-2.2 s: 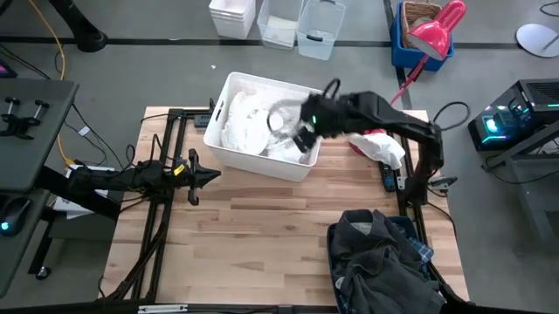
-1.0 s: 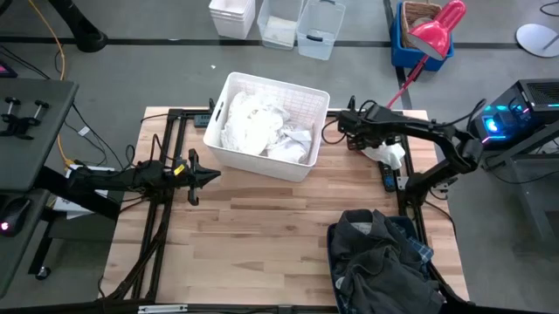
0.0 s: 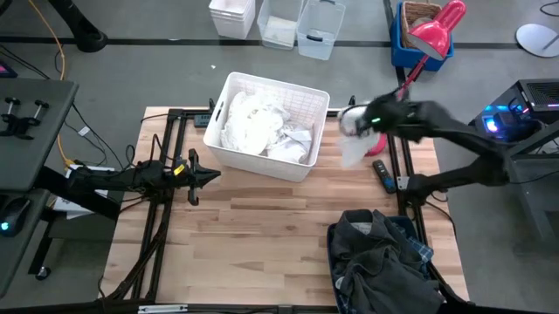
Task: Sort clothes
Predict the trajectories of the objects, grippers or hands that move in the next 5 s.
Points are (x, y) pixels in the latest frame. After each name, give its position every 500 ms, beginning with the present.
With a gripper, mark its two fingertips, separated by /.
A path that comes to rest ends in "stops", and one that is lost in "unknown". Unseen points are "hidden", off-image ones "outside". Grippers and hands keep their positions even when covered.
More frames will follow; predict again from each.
white cloth: (358, 135) (328, 75) (274, 119) (280, 132) (288, 136) (293, 137) (293, 137) (291, 140) (284, 153) stops
white laundry basket: (266, 126) (266, 126) (266, 126) (266, 126) (266, 126) (266, 126) (266, 126) (265, 129) (260, 139) stops
right gripper: (356, 121)/(355, 118) (332, 81)/(331, 78) (286, 115)/(285, 112) (291, 127)/(285, 121) (308, 122)/(296, 113) (322, 107)/(313, 99) (320, 91)/(316, 90) (304, 96)/(301, 95) (283, 102)/(279, 102) (279, 101)/(275, 100) (292, 111)/(289, 109)

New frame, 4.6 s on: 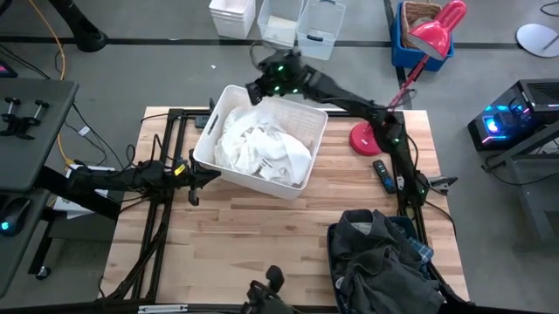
white cloth: (285, 157) (284, 157) (284, 157) (286, 155) (291, 149) (296, 144) stops
white laundry basket: (261, 142) (260, 142) (260, 142) (262, 141) (266, 138) (270, 135) stops
right gripper: (279, 100)/(275, 99) (295, 113)/(293, 112) (306, 156)/(304, 154) (313, 182)/(310, 180) (314, 183)/(311, 181) (314, 184)/(312, 181) (315, 198)/(314, 195) (324, 190)/(324, 188) (332, 187)/(331, 184) (333, 195)/(332, 193) (331, 183)/(331, 181)

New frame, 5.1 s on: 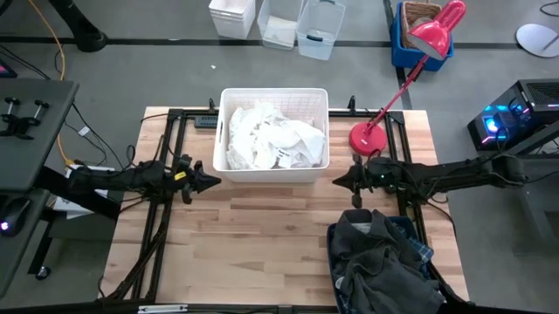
right gripper: (333, 183)/(333, 181) (351, 181)/(351, 178) stops

